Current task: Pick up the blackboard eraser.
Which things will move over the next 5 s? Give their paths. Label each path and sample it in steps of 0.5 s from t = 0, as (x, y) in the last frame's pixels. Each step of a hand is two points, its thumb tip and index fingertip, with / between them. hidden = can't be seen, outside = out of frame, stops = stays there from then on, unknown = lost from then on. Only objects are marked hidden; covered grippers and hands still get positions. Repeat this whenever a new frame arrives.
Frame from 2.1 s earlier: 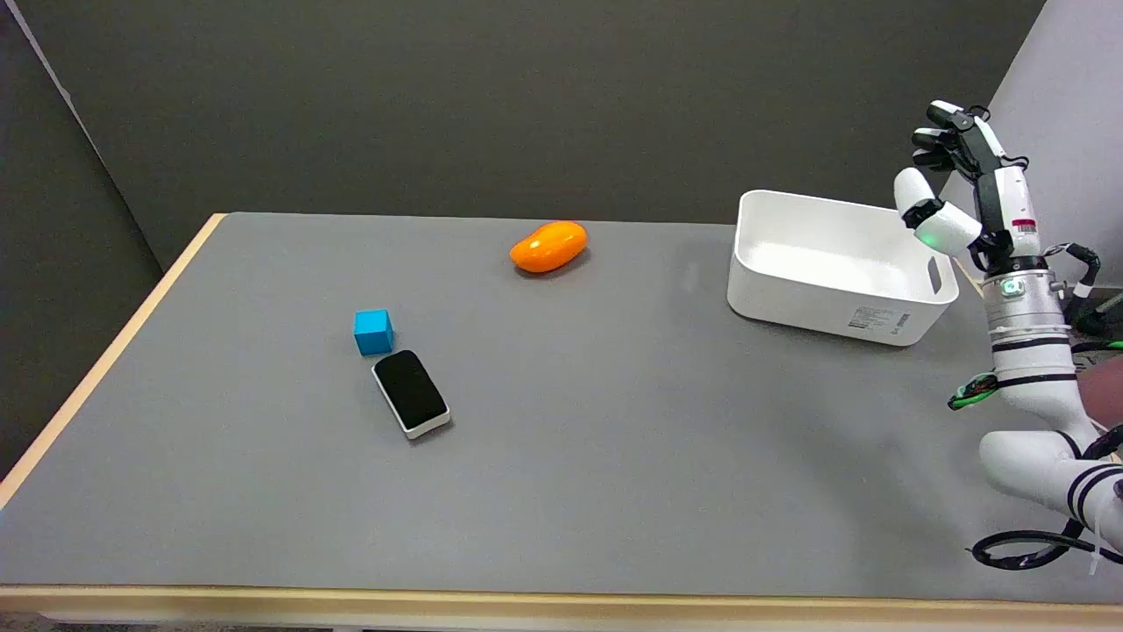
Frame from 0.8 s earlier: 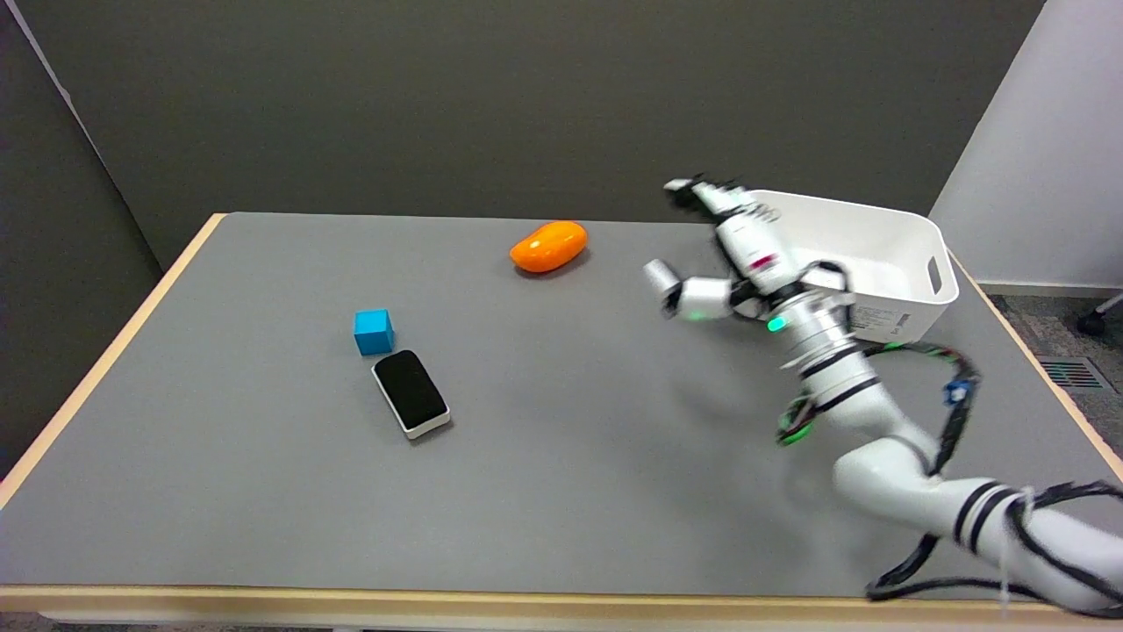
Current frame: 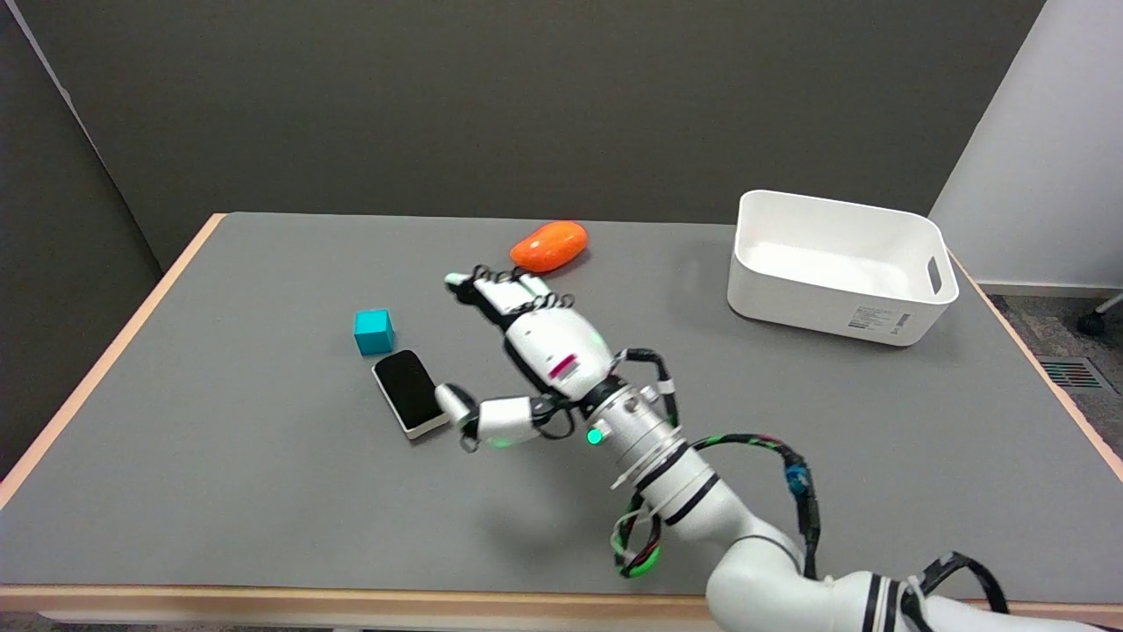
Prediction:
black and white blackboard eraser: (411, 391) (411, 391) (411, 391) (411, 391) (411, 391) (411, 391) (411, 391) (413, 389) (415, 387) (418, 384) (428, 353)
white five-fingered robot hand: (440, 391)/(449, 281) (384, 418)/(391, 314) (358, 434)/(372, 325) (352, 425)/(369, 313) (355, 423)/(380, 315) (361, 423)/(394, 320) (367, 423)/(409, 325) (378, 417)/(405, 327) (390, 410)/(401, 329) (402, 404)/(397, 332) (423, 372)/(395, 295)

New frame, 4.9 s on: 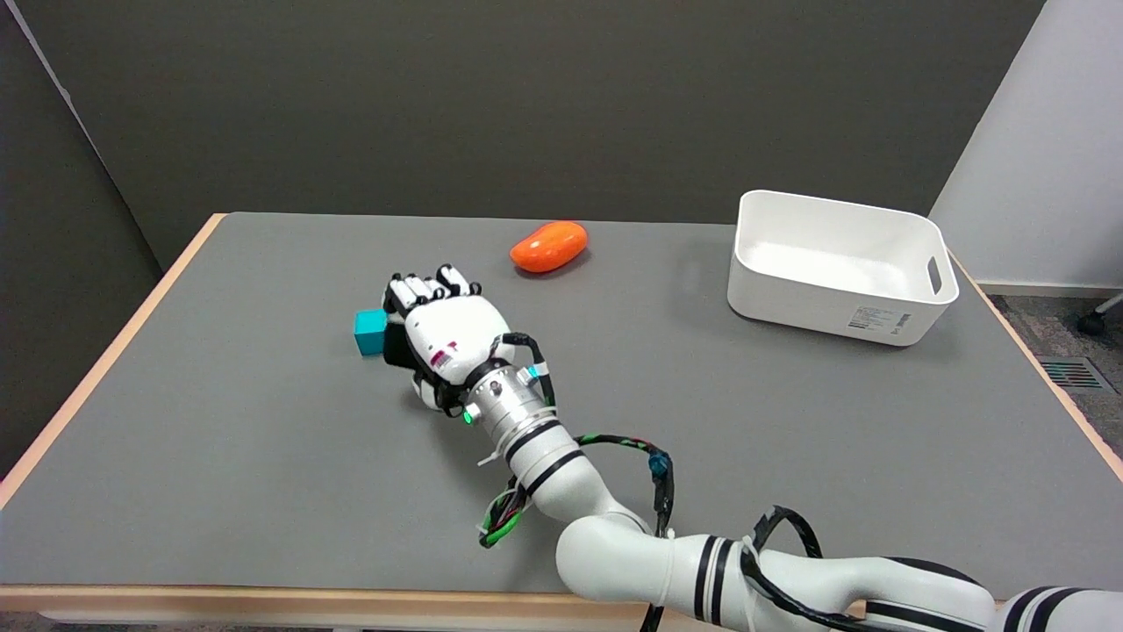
black and white blackboard eraser: (423, 360) (451, 323) (463, 326) (472, 337) (481, 349) stops
white five-fingered robot hand: (419, 379)/(391, 300) (435, 343)/(409, 275) (437, 345)/(425, 275) (435, 357)/(441, 281) (433, 369)/(456, 286) (437, 369)/(459, 287) (447, 358)/(472, 275) (454, 357)/(482, 274) (457, 366)/(483, 286) (457, 374)/(482, 295) (459, 378)/(480, 300)

